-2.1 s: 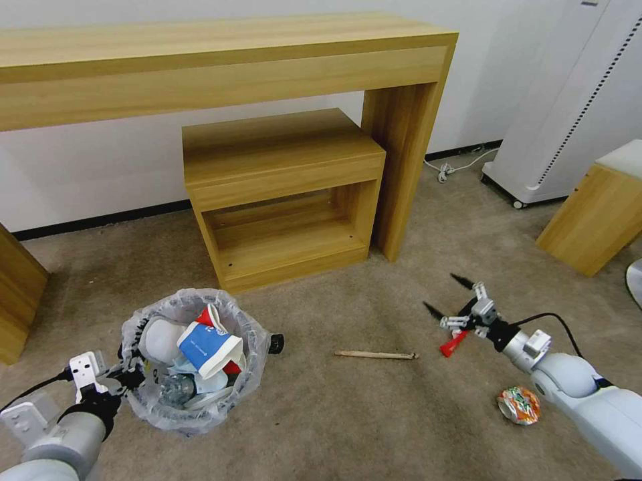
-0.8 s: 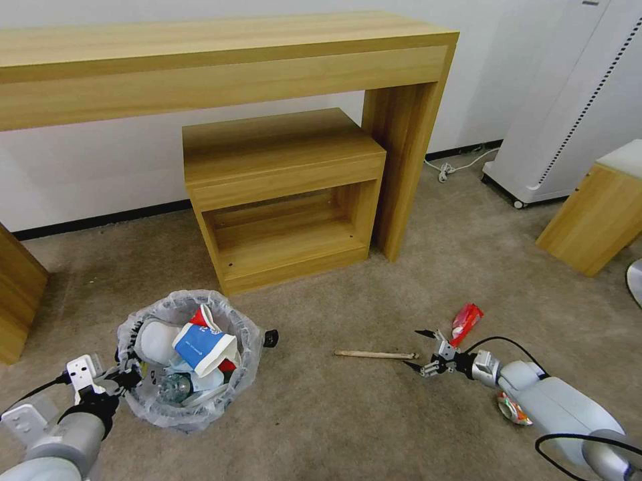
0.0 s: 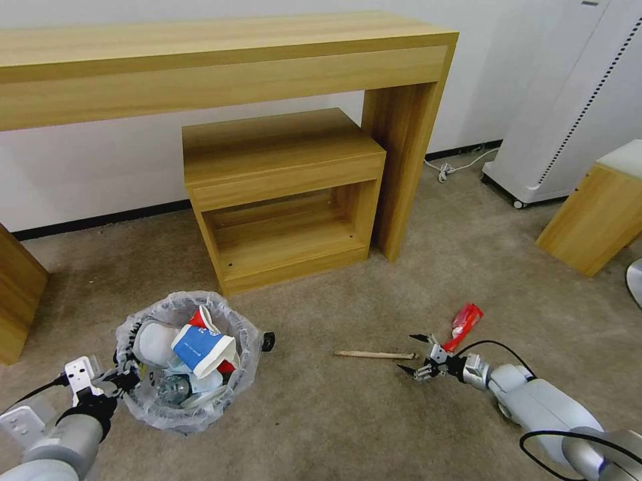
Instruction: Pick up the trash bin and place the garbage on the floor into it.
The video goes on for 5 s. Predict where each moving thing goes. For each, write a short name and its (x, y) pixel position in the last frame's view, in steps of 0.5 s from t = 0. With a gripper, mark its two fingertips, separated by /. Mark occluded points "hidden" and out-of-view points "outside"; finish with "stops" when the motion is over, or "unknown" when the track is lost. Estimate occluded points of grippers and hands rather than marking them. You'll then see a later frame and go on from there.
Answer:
wooden stick: (376, 355) (376, 355) (376, 355) (376, 355) (376, 355) (376, 355) (376, 355) (376, 355) (376, 353) (374, 344) (372, 335)
robot's right gripper: (412, 336)/(400, 366) (408, 346)/(396, 375) (397, 356)/(385, 384) (399, 359)/(387, 385) (411, 346)/(397, 372) (415, 342)/(401, 367) (414, 341)/(401, 364) (407, 346)/(398, 361) (404, 351)/(399, 360) (396, 358)/(396, 358) (400, 352)/(400, 352)

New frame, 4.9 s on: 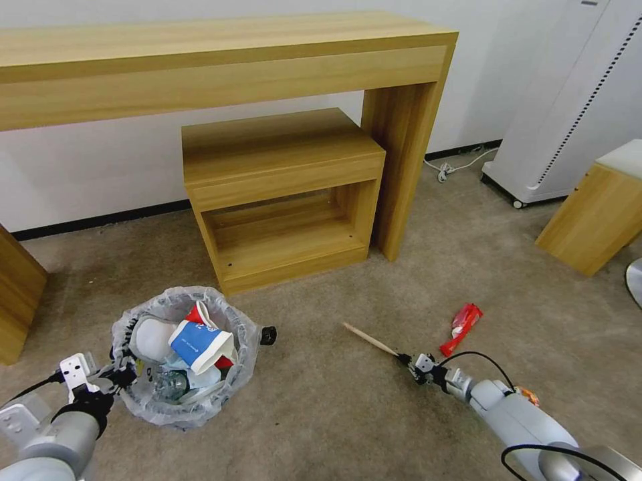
trash bin with plastic liner: (187, 358) (191, 360) (196, 363) (199, 361) (198, 359) (196, 358) (195, 359) (196, 361) (197, 363) (198, 367) (199, 375)
wooden stick: (375, 343) (360, 304) (344, 265) (296, 238) (211, 270) (182, 298) (171, 318) (169, 331) (172, 347) (178, 351) (179, 357)
robot's left gripper: (139, 347)/(140, 347) (142, 348)/(143, 348) (147, 349)/(147, 348) (150, 346)/(151, 346) (149, 344)/(150, 344) (146, 343)/(147, 343) (148, 343)/(149, 343) (149, 344)/(150, 343) (150, 343)/(150, 343) (152, 351)/(153, 351) (152, 360)/(152, 360)
robot's right gripper: (398, 355)/(398, 355) (400, 331)/(400, 331) (373, 291)/(373, 291) (329, 271)/(329, 271) (267, 300)/(267, 300) (235, 325)/(235, 326) (230, 336)/(230, 337) (227, 339)/(227, 341) (229, 332)/(223, 361) (233, 313)/(222, 358) (239, 307)/(224, 362)

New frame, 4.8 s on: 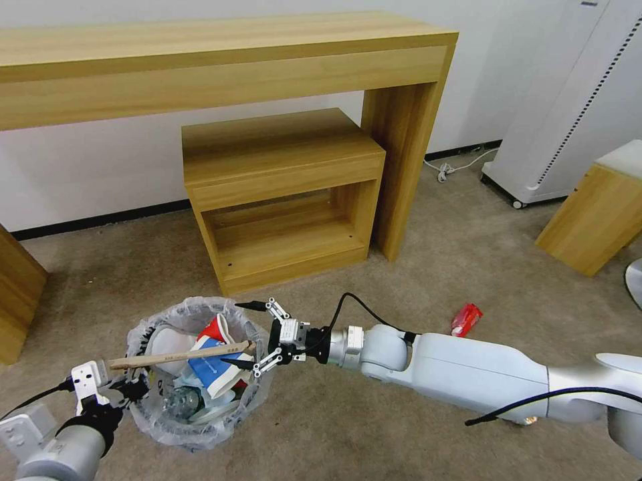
trash bin with plastic liner: (199, 373) (200, 377) (202, 378) (205, 375) (213, 372) stops
wooden stick: (180, 356) (179, 359) (180, 359) (184, 356) (193, 353) stops
crumpled yellow wrapper: hidden hidden hidden hidden hidden hidden hidden hidden (519, 467) (474, 433) (438, 406)
crushed orange soda can: (519, 406) hidden hidden (519, 406) (519, 406) (519, 406) (509, 399) (500, 393) (475, 377) (425, 350) (385, 336)
robot's left gripper: (153, 358)/(153, 357) (150, 363)/(150, 363) (149, 363)/(150, 362) (156, 354)/(156, 354) (163, 351)/(164, 351) stops
robot's right gripper: (239, 307)/(226, 361) (243, 297)/(226, 352) (339, 225)/(305, 251) (460, 213)/(419, 222) (506, 219)/(459, 223) (506, 226)/(458, 229) (508, 231)/(461, 234) (510, 235)/(462, 238) stops

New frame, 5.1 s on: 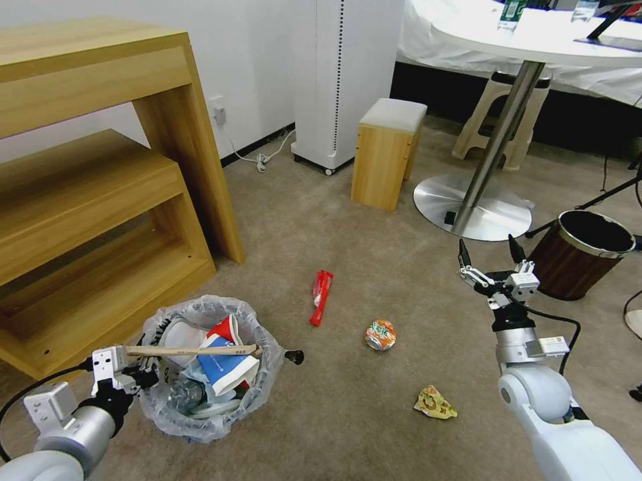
trash bin with plastic liner: (212, 369) (217, 370) (219, 366) (221, 366) (223, 366) (227, 366) (228, 366) (228, 369) (229, 371) stops
wooden stick: (193, 350) (198, 352) (200, 348) (201, 349) (203, 349) (208, 350) (208, 350) (208, 352) (209, 354) stops
robot's left gripper: (164, 347)/(165, 346) (169, 347)/(170, 347) (170, 344)/(171, 344) (171, 344)/(172, 344) (174, 344)/(175, 344) (180, 346)/(180, 346) (179, 345)/(180, 345) (180, 349)/(180, 349) (181, 353)/(181, 352) stops
robot's right gripper: (510, 238)/(462, 242) (519, 244)/(469, 250) (538, 250)/(485, 256) (531, 254)/(479, 261) (499, 320)/(457, 332) (503, 376)/(462, 390) (502, 396)/(463, 409) (473, 398)/(441, 415) (454, 392)/(427, 410) (447, 401)/(422, 418) (443, 409)/(429, 419)

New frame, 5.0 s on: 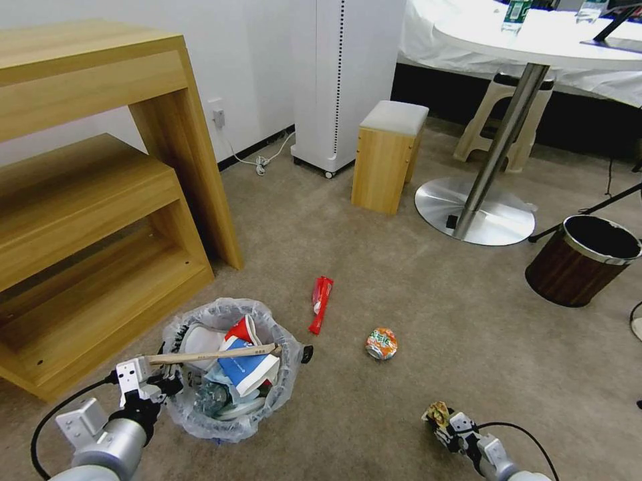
crumpled yellow wrapper: (438, 416) (421, 372) (403, 329) (338, 284) (268, 294) (236, 312) (235, 324) (237, 334) stops
robot's right gripper: (443, 409)/(429, 419) (427, 404)/(427, 404) (402, 337)/(402, 337) (333, 280)/(333, 281) (259, 292)/(258, 292) (229, 312)/(228, 313) (233, 321)/(230, 330) (242, 297)/(228, 331) (304, 236)/(275, 259) (381, 271)/(348, 285) (410, 330)/(379, 345)

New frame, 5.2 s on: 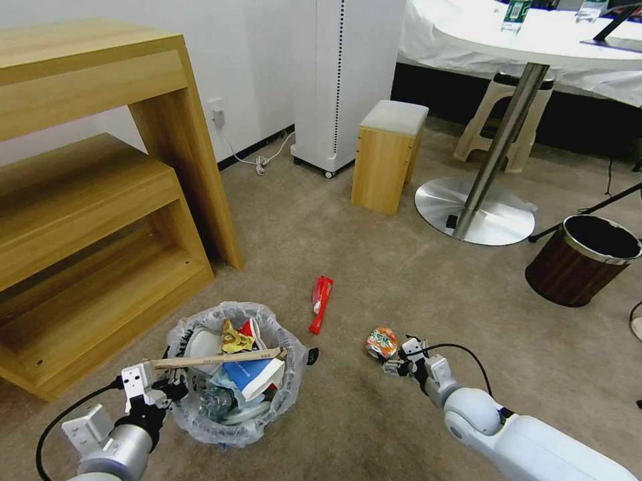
crushed orange soda can: (381, 344) (381, 344) (381, 344) (382, 343) (384, 342) (356, 299) (328, 256) (269, 282) (227, 324) (226, 354) (230, 365)
robot's right gripper: (408, 336)/(378, 353) (395, 336)/(369, 355) (396, 334)/(373, 352) (397, 342)/(377, 358) (385, 347)/(380, 352) (378, 344)/(376, 345) (337, 271)/(335, 273) (260, 294)/(258, 297) (243, 343)/(242, 346) (231, 372)/(230, 376) (242, 380)/(241, 384)

